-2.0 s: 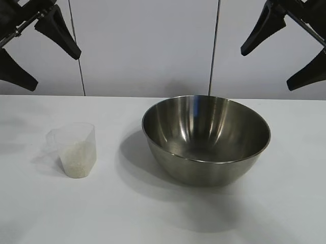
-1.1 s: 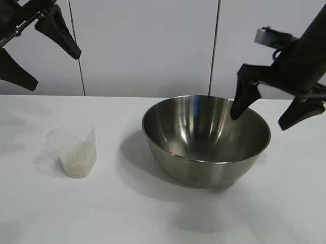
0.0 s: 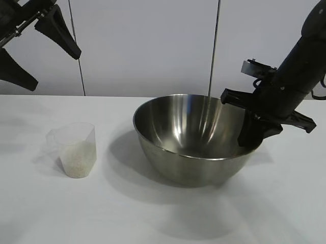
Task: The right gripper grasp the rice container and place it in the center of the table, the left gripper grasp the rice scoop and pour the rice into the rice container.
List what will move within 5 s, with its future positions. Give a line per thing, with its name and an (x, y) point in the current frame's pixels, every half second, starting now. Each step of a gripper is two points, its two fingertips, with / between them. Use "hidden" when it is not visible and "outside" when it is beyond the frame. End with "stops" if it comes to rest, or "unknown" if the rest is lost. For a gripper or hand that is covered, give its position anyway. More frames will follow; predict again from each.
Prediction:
stainless steel bowl: (198, 140) (184, 130) (167, 144) (157, 152) stops
left gripper: (78, 57)/(35, 88) (78, 57)/(35, 88) (78, 57)/(35, 88) (78, 57)/(35, 88) (78, 57)/(35, 88) (78, 57)/(35, 88) (78, 56)/(35, 88) (78, 56)/(35, 86) (78, 55)/(35, 86) (75, 64)/(30, 96) outside
right gripper: (242, 144)/(253, 142) (230, 137)/(241, 137) (213, 145)/(225, 144) (185, 120)/(225, 126) (269, 80)/(318, 76) outside outside outside outside outside outside

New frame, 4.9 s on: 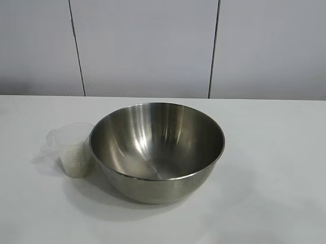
clear plastic measuring cup: (74, 149) (74, 149) (74, 149) (74, 149) (74, 149) (77, 149) (73, 148) (81, 109) (117, 113) (153, 118) (147, 115)
left gripper: outside outside (28, 92)/(15, 122) (54, 157)/(46, 180) (57, 158)/(50, 181) (64, 143)/(57, 164) (66, 131)/(65, 158) (76, 89)/(74, 119) (121, 97)/(110, 114) (166, 104)/(146, 109) (163, 107)/(141, 106)

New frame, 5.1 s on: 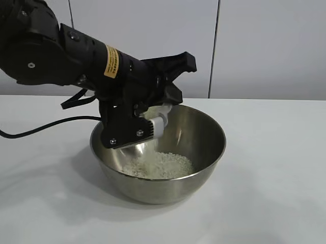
clear plastic measuring cup: (146, 114) (144, 110) (155, 111) (175, 111) (220, 59) hidden (36, 123) (45, 139) (56, 151) (66, 155) (67, 155)
left gripper: (162, 108)/(140, 106) (161, 109)/(138, 106) (172, 106)/(148, 107) (192, 96)/(167, 108) (207, 26)/(192, 72) (39, 7)/(43, 29) (23, 92)/(28, 108) (35, 122)/(40, 136) (48, 138)/(49, 152) (53, 159)/(41, 172) (36, 140)/(35, 146)

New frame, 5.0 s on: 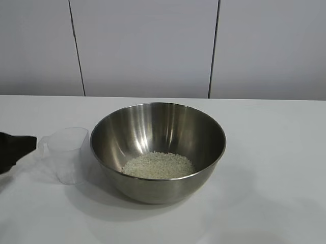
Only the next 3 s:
left gripper: (36, 140)/(35, 146) (5, 93)/(5, 102) outside outside outside outside outside

